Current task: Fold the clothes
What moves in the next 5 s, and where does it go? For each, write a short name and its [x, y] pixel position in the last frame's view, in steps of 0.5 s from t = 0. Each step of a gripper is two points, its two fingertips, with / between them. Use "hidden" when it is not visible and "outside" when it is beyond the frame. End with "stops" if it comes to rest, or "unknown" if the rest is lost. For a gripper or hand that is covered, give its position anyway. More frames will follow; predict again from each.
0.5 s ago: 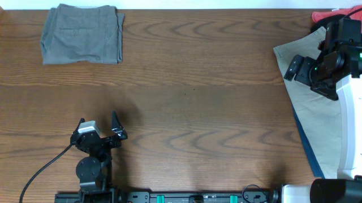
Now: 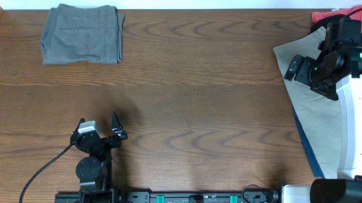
robot's right gripper: [289, 75]/[320, 89] [289, 74]/[320, 88] [288, 85]/[326, 96] [291, 98]/[327, 104] [262, 115]/[289, 116] [263, 109]/[293, 107] [258, 113]/[288, 110] stops

